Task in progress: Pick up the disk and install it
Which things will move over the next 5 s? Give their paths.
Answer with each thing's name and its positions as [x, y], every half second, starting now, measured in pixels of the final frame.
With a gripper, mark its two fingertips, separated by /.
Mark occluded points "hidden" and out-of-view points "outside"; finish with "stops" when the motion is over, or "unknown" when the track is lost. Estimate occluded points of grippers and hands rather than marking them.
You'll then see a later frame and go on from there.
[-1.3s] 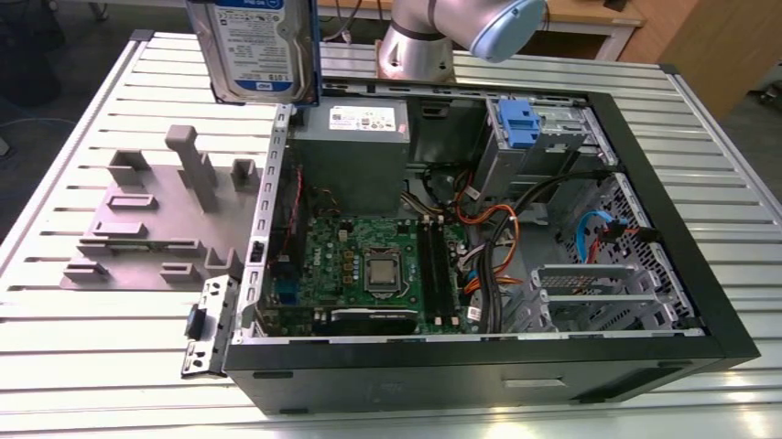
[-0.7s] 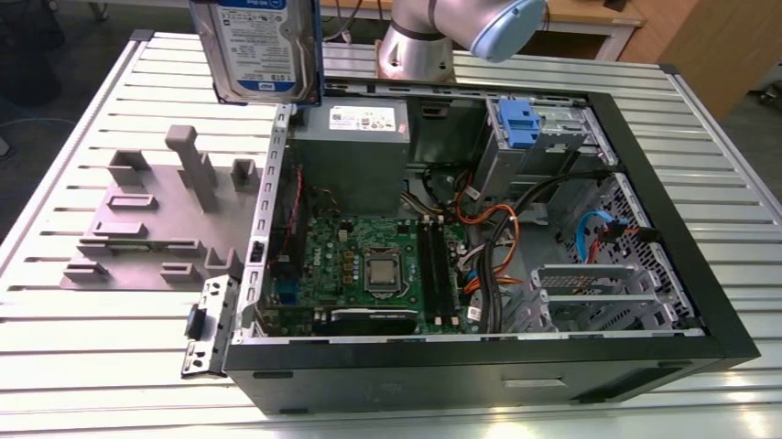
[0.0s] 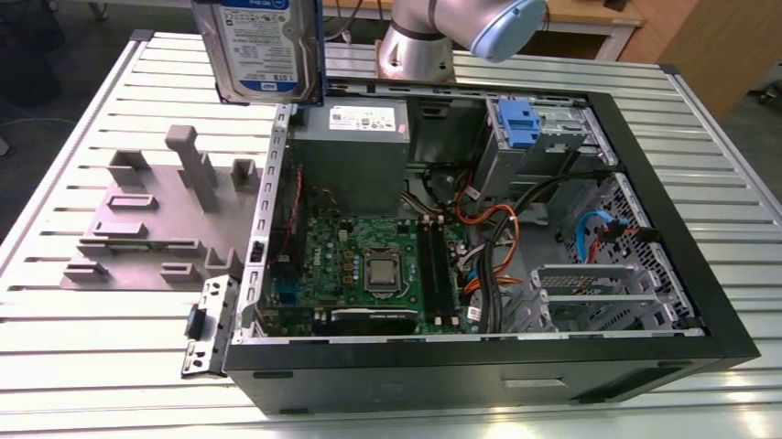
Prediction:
hard disk in blue caddy: [259, 43] [261, 43] [262, 44] [262, 45] [264, 47] [267, 48] [270, 49] [273, 50] stops
gripper: outside outside outside outside/[214, 1] outside/[213, 5] outside/[213, 7] outside/[214, 7] outside/[222, 7] outside/[225, 8] stops

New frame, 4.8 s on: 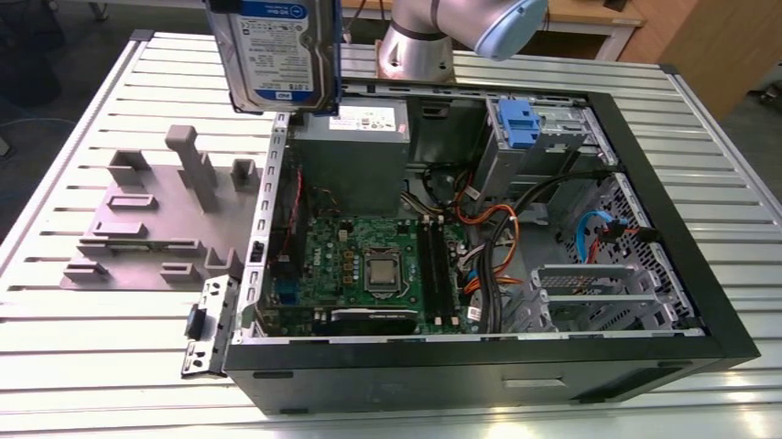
hard disk in blue caddy: [276, 50] [278, 50] [281, 51] [283, 51] [283, 51] [285, 53] [287, 54] [289, 55] [293, 55] [299, 56] [304, 57]
gripper: outside/[227, 8] outside/[232, 9] outside/[235, 9] outside/[236, 10] outside/[236, 10] outside/[237, 12] outside/[239, 13] outside/[241, 13] outside/[243, 15] [252, 1]/[246, 17] [261, 1]/[255, 18]

